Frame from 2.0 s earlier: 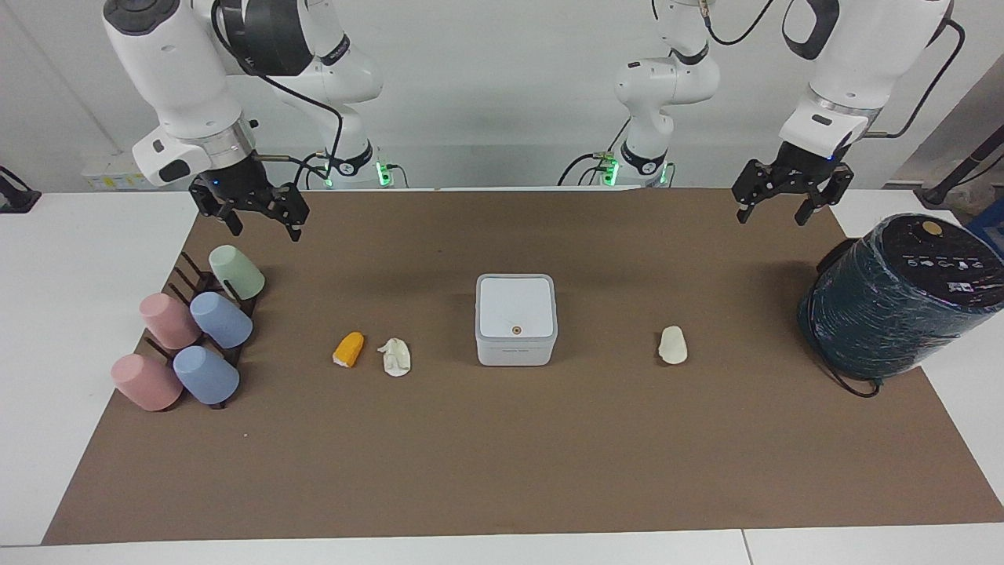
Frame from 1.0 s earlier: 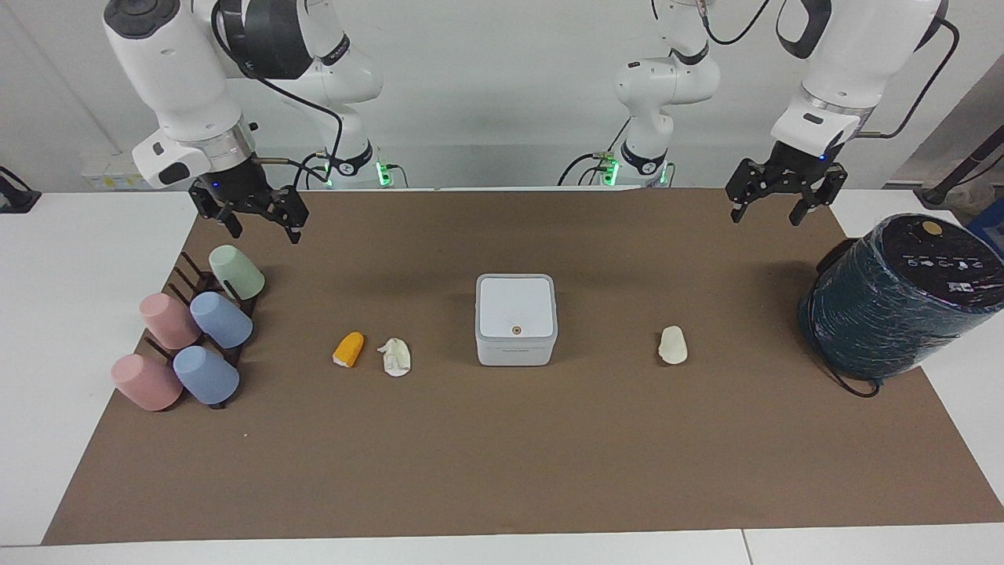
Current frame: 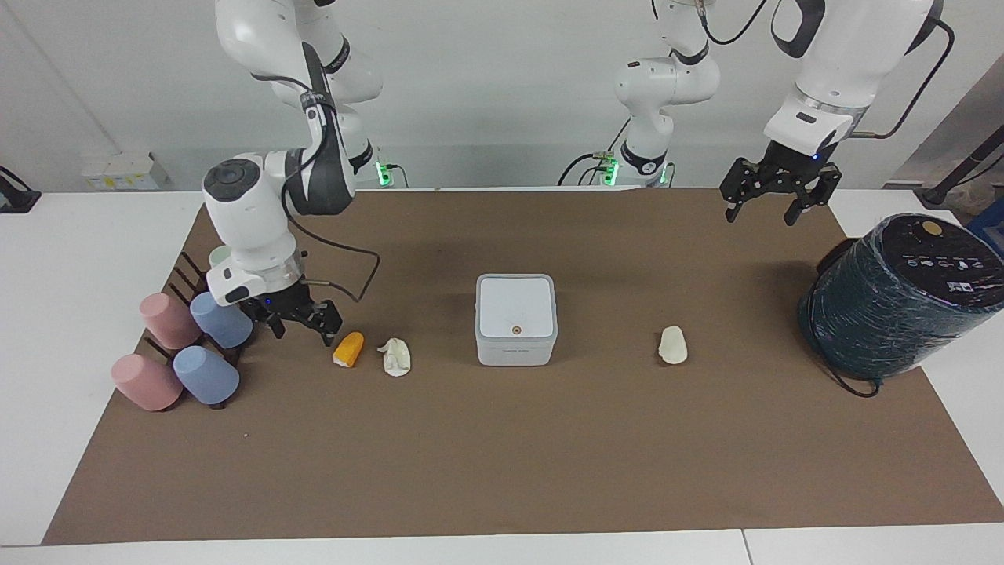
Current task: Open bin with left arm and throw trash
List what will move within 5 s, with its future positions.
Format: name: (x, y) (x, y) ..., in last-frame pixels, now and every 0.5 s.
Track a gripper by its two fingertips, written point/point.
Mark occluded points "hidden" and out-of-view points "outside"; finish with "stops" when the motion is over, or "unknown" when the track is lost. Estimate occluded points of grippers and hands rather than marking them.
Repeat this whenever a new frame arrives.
orange peel piece: (348, 348) (348, 348) (348, 348) (345, 351) (335, 354) (322, 339) (326, 330) (384, 323) (465, 315) (493, 320) (497, 323)
robot's left gripper: (733, 218)/(788, 221) (675, 226)/(718, 227) (625, 263)/(626, 263) (581, 288)/(581, 288) (547, 302)/(548, 302) (524, 318)/(525, 318) (520, 317)/(520, 317) (570, 301)/(571, 301) (648, 329)/(648, 329) (670, 335)/(699, 337) (660, 351)/(696, 353)
robot's right gripper: (283, 336)/(328, 343) (314, 359)/(356, 365) (328, 359)/(366, 364) (339, 363)/(356, 365) (328, 368)/(347, 370) (315, 352)/(334, 354) (312, 344)/(332, 345) (366, 337)/(386, 337) (461, 331)/(481, 331) (483, 316)/(509, 316) (464, 313)/(508, 315)

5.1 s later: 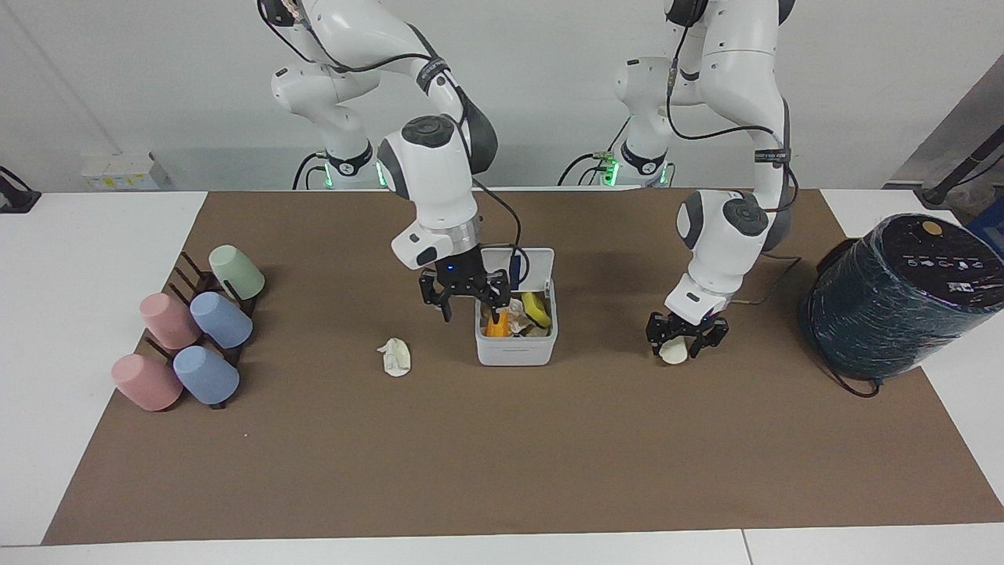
crumpled white tissue: (395, 356) (395, 356) (395, 358) (392, 360) (388, 351) (385, 338) (383, 325) (401, 311) (418, 305) stops
white tissue wad: (671, 345) (670, 349) (626, 327) (541, 302) (517, 299) (515, 302) stops
robot's left gripper: (657, 354)/(691, 357) (665, 358)/(675, 358) (633, 336)/(641, 336) (523, 301)/(531, 301) (509, 311)/(516, 311) (506, 311)/(519, 311) (492, 307)/(535, 306) (493, 306)/(536, 306) (493, 306)/(536, 306) (499, 301)/(542, 299) (598, 246)/(647, 240)
robot's right gripper: (448, 321)/(493, 323) (379, 349)/(423, 347) (371, 356)/(406, 353) (389, 358)/(390, 358) (378, 338)/(379, 338) (372, 323)/(374, 323) (375, 321)/(376, 321) (402, 303)/(404, 303) (417, 299)/(418, 299) stops

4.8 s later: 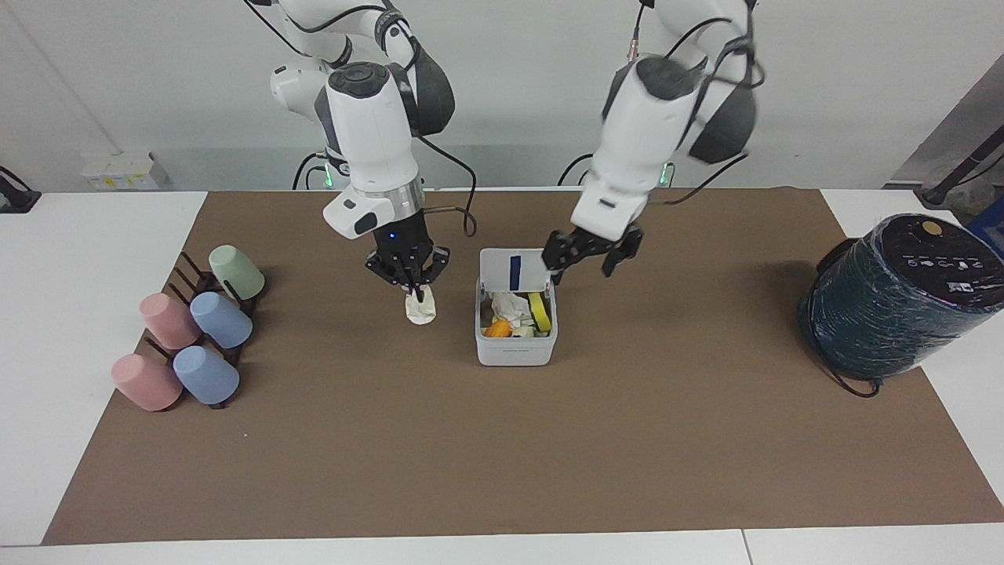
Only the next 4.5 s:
crumpled white tissue: (420, 304) (420, 304) (447, 312) (505, 309) stops
robot's left gripper: (558, 280)/(605, 273) (597, 253)/(646, 248) (700, 270)/(752, 269) (759, 270)/(810, 271) stops
robot's right gripper: (417, 300)/(418, 300) (416, 300)/(418, 300) (443, 307)/(445, 307) (504, 305)/(506, 305) (490, 302)/(525, 302) (442, 305)/(491, 308) (342, 279)/(394, 284) (260, 256)/(313, 262) (228, 244)/(282, 250) (232, 242)/(285, 248)

